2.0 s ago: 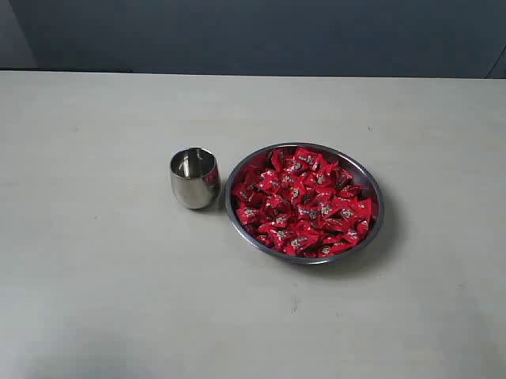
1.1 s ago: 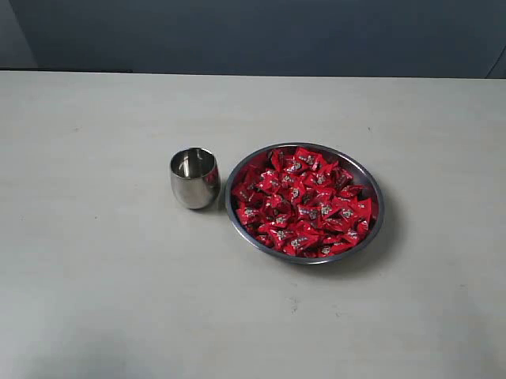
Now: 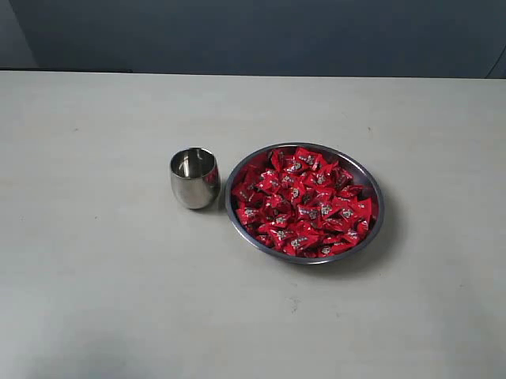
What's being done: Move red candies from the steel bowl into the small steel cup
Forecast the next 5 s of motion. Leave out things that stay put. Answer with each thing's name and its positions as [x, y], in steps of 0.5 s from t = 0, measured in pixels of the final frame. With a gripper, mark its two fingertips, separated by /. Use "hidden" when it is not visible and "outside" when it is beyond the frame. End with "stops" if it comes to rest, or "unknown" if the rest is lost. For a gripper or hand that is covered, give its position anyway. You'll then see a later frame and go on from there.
robot's right gripper: outside outside outside [458, 42]/[458, 42] [431, 16]/[431, 16] [407, 99]/[407, 99] [355, 119]/[355, 119] [290, 149]/[312, 151] [284, 183]/[305, 181] [278, 187]/[299, 185] [280, 193]/[297, 191]

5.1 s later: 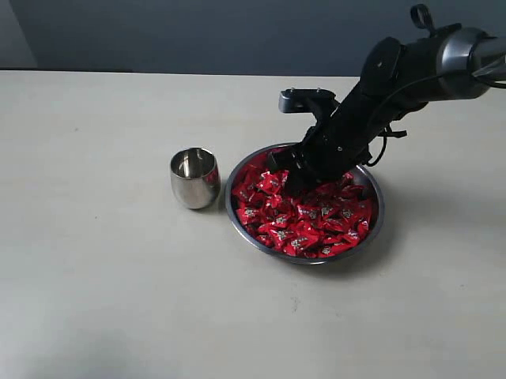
red wrapped candy: [293, 197] [296, 199] [293, 131] [236, 95] [198, 139] [194, 158] [191, 169] stops
robot's right gripper: [283, 193]/[295, 192] [289, 191]/[290, 191] [288, 121]/[289, 121] [212, 80]/[212, 80] [191, 136]/[191, 136] [178, 150]/[178, 150] [173, 152]/[189, 145] [229, 60]/[229, 60] [336, 106]/[336, 106] [333, 121]/[333, 121] [319, 138]/[319, 138]

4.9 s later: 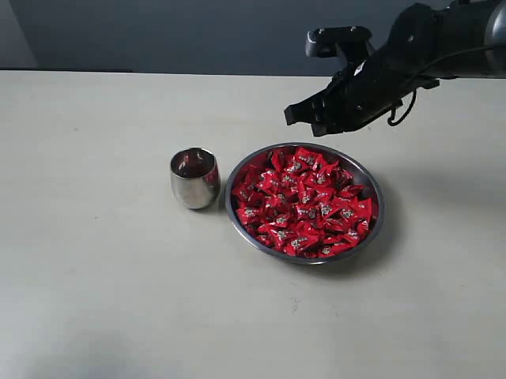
red wrapped candy: [319, 179] [319, 179] [319, 179] [317, 179] [315, 179] [315, 178] [315, 182] [313, 182] [315, 183] [312, 181] [309, 182]
robot's right gripper: [314, 132]/[314, 132] [316, 159]/[334, 156] [312, 174]/[339, 172] [312, 182]/[337, 181] [318, 182]/[330, 181] [322, 167]/[334, 165] [313, 177]/[325, 176] [312, 182]/[326, 180] [310, 175]/[324, 173] [308, 161]/[319, 159] [306, 176]/[326, 172]

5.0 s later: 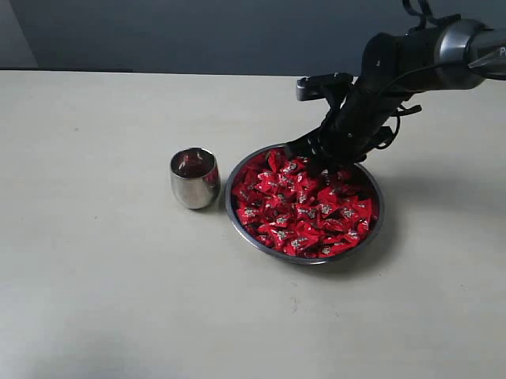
red wrapped candy: [309, 182] [310, 181] [309, 185] [310, 185] [312, 174] [265, 167] [217, 161] [190, 161] [191, 168] stops
robot's right gripper: [306, 176]/[326, 172] [296, 178]/[320, 176] [296, 186]/[320, 184] [303, 187]/[314, 186] [305, 170]/[316, 169] [261, 127]/[273, 126] [170, 139]/[182, 136] [176, 156]/[187, 151] [171, 157]/[191, 148] [209, 121]/[229, 112] [285, 109]/[306, 100]

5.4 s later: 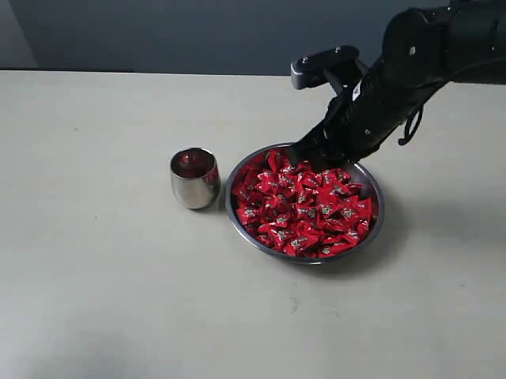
robot's right gripper: [308, 171]/[330, 163] [312, 166]/[335, 162] [318, 174]/[341, 172] [316, 185]/[340, 184] [297, 179]/[318, 189] [321, 181]/[343, 193] [318, 188]/[339, 199] [318, 194]/[338, 205] [321, 192]/[341, 203] [325, 188]/[345, 198] [328, 193]/[348, 203]

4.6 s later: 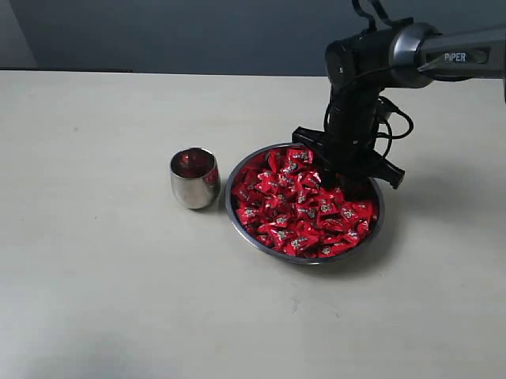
robot's right gripper: [327, 192]/[347, 202] [328, 194]/[348, 203] [335, 204]/[356, 213] [337, 206]/[357, 215] [342, 209]/[354, 214] [326, 174]/[338, 178] [306, 181]/[319, 182] [304, 195]/[316, 191] [302, 197]/[314, 193] [297, 196]/[315, 190] [296, 193]/[313, 188]

